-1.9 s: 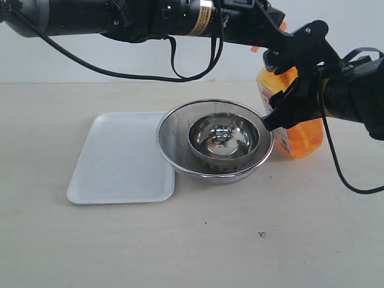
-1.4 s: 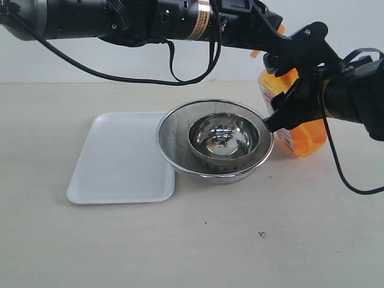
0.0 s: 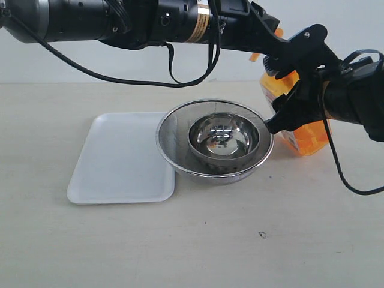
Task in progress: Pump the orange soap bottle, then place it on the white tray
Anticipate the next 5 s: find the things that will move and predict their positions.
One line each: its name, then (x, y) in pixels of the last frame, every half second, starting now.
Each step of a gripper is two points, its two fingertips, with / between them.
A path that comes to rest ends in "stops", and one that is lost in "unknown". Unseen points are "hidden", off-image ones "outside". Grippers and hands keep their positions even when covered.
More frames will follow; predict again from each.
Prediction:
robot's left gripper: (274, 30)/(276, 31) (273, 30)/(276, 31) (272, 20)/(274, 21) (277, 15)/(279, 16) (273, 26)/(275, 27) (270, 25)/(272, 27) (268, 30)/(271, 31) (268, 30)/(271, 31) (269, 31)/(271, 32) (269, 31)/(271, 32) outside

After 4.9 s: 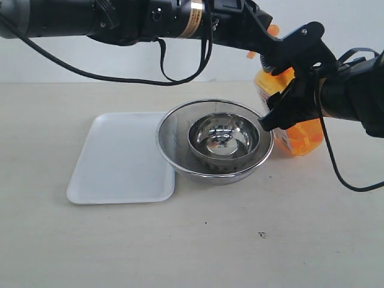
orange soap pump bottle: (286, 102) (286, 102) (306, 88) (278, 62) (203, 38) (141, 39) (107, 89) (100, 106) (104, 109) (109, 110) (109, 110)
robot's left gripper: (267, 15)/(269, 16) outside outside (4, 4)/(8, 5) outside outside stops
robot's right gripper: (269, 108)/(303, 87) (271, 108)/(305, 86) (291, 79)/(330, 56) (286, 38)/(330, 15) outside outside (71, 73)/(108, 58) (76, 94)/(111, 78) (75, 91)/(113, 73) (59, 71)/(112, 50) (72, 85)/(128, 60)

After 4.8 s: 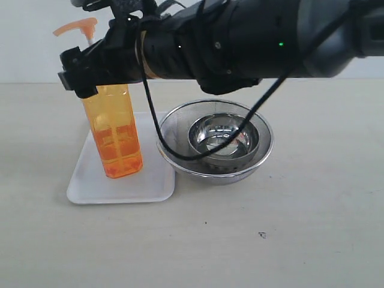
robot's left gripper: outside outside outside (39, 83)/(41, 83) (58, 87)/(59, 88) (82, 88)/(83, 89) (79, 77)/(81, 78) (93, 87)/(94, 87) (76, 85)/(77, 85) (17, 39)/(19, 39) outside
robot's right gripper: (67, 70)/(123, 48) (90, 100)/(110, 89) (148, 102)/(149, 102) (152, 106)/(152, 106) (129, 93)/(129, 93) (129, 91)/(129, 91) (129, 91)/(129, 91) (132, 89)/(132, 89) (150, 80)/(150, 80) (163, 16)/(163, 16) (206, 56)/(206, 56)

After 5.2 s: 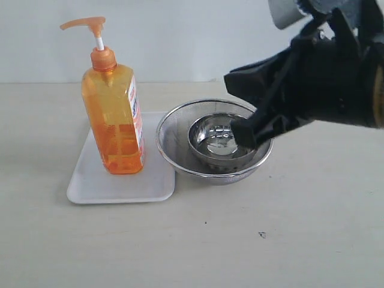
robot's right gripper: (227, 78)/(227, 78) (223, 137)/(223, 137) (223, 137)/(223, 137) (243, 114)/(243, 114) (322, 117)/(322, 117) (373, 188)/(373, 188) (372, 202)/(372, 202) outside outside outside outside

